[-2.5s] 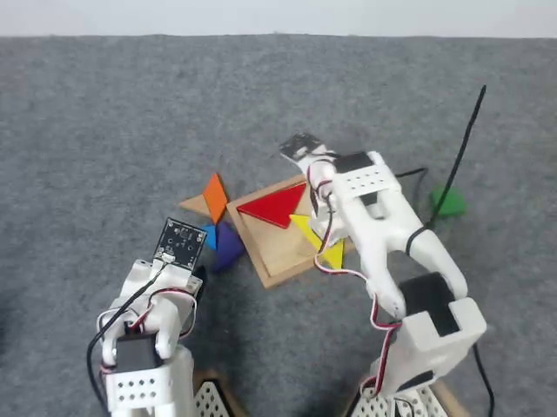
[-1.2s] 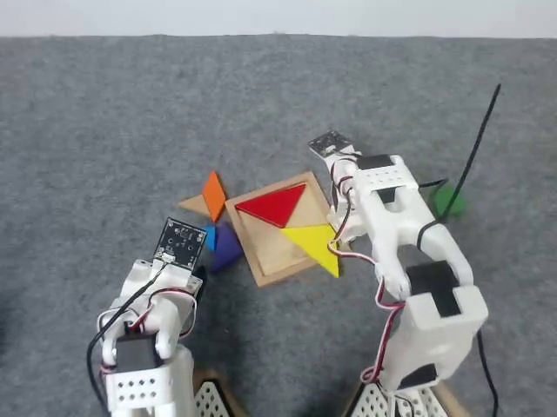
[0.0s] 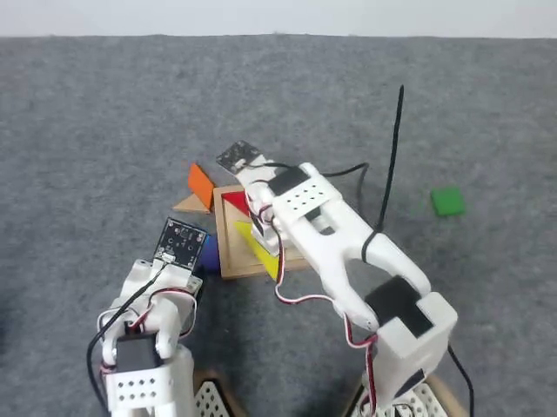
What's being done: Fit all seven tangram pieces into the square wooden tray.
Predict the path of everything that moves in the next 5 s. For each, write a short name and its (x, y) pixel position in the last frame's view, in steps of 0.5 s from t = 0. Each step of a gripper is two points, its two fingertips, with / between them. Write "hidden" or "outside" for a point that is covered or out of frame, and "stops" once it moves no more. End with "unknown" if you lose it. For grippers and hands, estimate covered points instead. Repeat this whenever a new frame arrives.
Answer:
square wooden tray: (265, 227) (265, 227) (265, 227) (265, 228) (266, 228) (266, 227) (274, 230) (294, 240) stops
large red triangle: (262, 200) (262, 200) (262, 200) (262, 200) (264, 200) (264, 200) (271, 203) (290, 212) stops
large yellow triangle: (265, 245) (251, 239) (245, 236) (242, 234) (241, 232) (241, 231) (249, 234) (269, 244) (273, 246) (273, 246) (269, 242)
right gripper: (267, 240)/(277, 233) (250, 234)/(259, 227) (243, 228)/(253, 221) (235, 238)/(244, 231) (230, 238)/(240, 231) (257, 235)/(267, 228) (296, 240)/(306, 235) (326, 251)/(337, 245) (314, 259)/(324, 253) (294, 253)/(304, 247) (282, 241)/(291, 235)

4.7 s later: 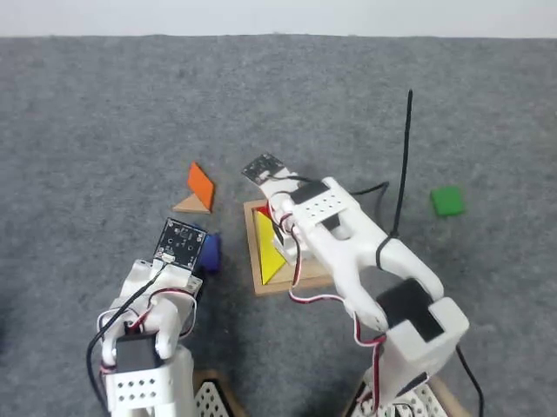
orange parallelogram: (201, 185) (201, 185) (201, 185) (201, 185) (201, 185) (200, 186) (196, 191) (183, 195) (183, 191) (183, 187) (186, 169)
small tan triangle: (191, 205) (191, 205) (191, 205) (191, 205) (191, 205) (191, 205) (188, 207) (178, 212) stops
left gripper: (191, 268)/(203, 270) (191, 268)/(203, 270) (187, 268)/(198, 271) (165, 262)/(176, 266) (160, 220)/(173, 224) (201, 172)/(214, 177) (197, 187)/(208, 191) (186, 185)/(198, 188) (186, 166)/(209, 173) (177, 179)/(205, 194) (185, 167)/(205, 181)
right gripper: (286, 248)/(296, 242) (278, 237)/(288, 231) (372, 237)/(384, 234) (407, 267)/(418, 265) (405, 276)/(417, 274) stops

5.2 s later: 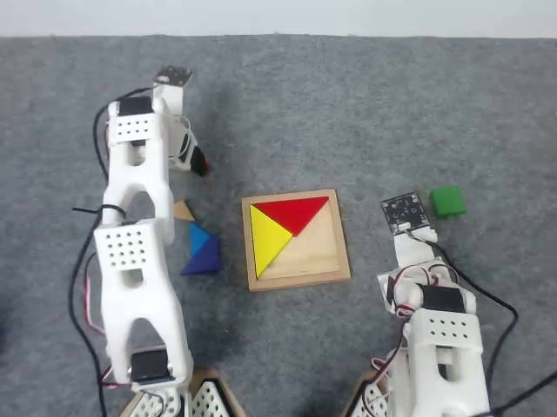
orange parallelogram: (187, 162) (187, 151) (181, 160) (171, 167) (171, 170) (180, 172) (185, 165) (186, 164) (196, 172) (206, 180) (211, 195)
left gripper: (188, 162)/(205, 175) (177, 124)/(199, 126) (183, 153)/(203, 155) (171, 166)/(188, 171) (171, 170)/(185, 177) (177, 168)/(190, 174) (185, 149)/(198, 155) (185, 155)/(199, 164) (191, 165)/(203, 177) (197, 176)/(206, 190) (196, 184)/(206, 199)

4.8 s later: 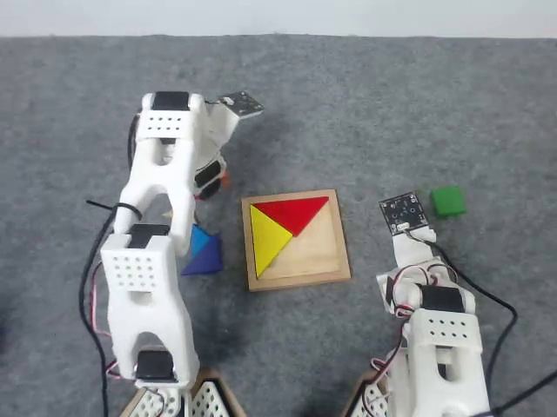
orange parallelogram: (211, 185) (211, 210) (211, 210) (210, 215) (207, 206) (203, 198) (200, 190) (203, 191) (205, 191) (215, 188) (245, 190)
left gripper: (200, 182)/(208, 198) (190, 187)/(202, 201) (199, 195)/(214, 213) (201, 212)/(214, 232) (198, 202)/(211, 222) (195, 193)/(208, 211) (192, 183)/(205, 201) (194, 183)/(211, 204) (197, 183)/(213, 206) (210, 182)/(220, 202) (244, 183)/(258, 196)

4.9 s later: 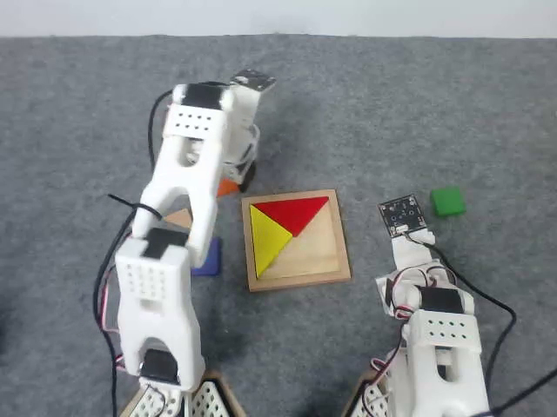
square wooden tray: (295, 240) (295, 240) (295, 240) (306, 240) stops
large red triangle: (292, 213) (292, 213) (292, 213) (304, 213) (308, 214) stops
large yellow triangle: (266, 239) (266, 239) (266, 239) (277, 238) (282, 238) stops
orange parallelogram: (231, 183) (299, 215) (312, 222) (328, 230) (335, 233) stops
left gripper: (231, 176)/(244, 191) (298, 208)/(318, 217) (307, 219)/(328, 225) (324, 221)/(346, 227) (293, 214)/(314, 221) (231, 199)/(250, 210) (198, 197)/(215, 209) (184, 201)/(200, 215) (171, 206)/(184, 222) (176, 205)/(195, 225) (182, 205)/(205, 231)
right gripper: (400, 278)/(412, 275) (404, 278)/(415, 275) (412, 278)/(423, 276) (412, 278)/(423, 276) (409, 278)/(421, 276) (405, 278)/(417, 276) stops

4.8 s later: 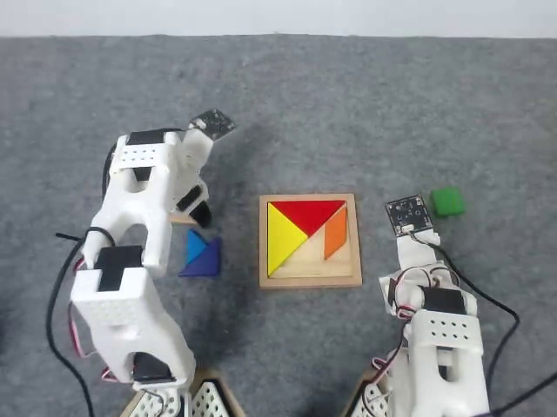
small tan triangle: (180, 216) (177, 216) (176, 216) (182, 210) (222, 197) (285, 216) (315, 236) (313, 248) (303, 260) hidden hidden
left gripper: (183, 204)/(206, 227) (180, 207)/(203, 236) (177, 202)/(197, 229) (185, 199)/(197, 216) (223, 184)/(233, 200) (287, 204)/(296, 218) (317, 226)/(328, 241) (315, 234)/(325, 249) (305, 239)/(313, 254) (306, 253)/(315, 268) (308, 267)/(316, 282)
right gripper: (404, 278)/(415, 275) (404, 278)/(415, 275) (404, 278)/(415, 275) (404, 278)/(415, 275) (404, 278)/(415, 275) (420, 279)/(431, 277) (432, 278)/(443, 277) (431, 276)/(443, 275) (429, 275)/(440, 275) (427, 276)/(438, 275) (424, 276)/(436, 275)

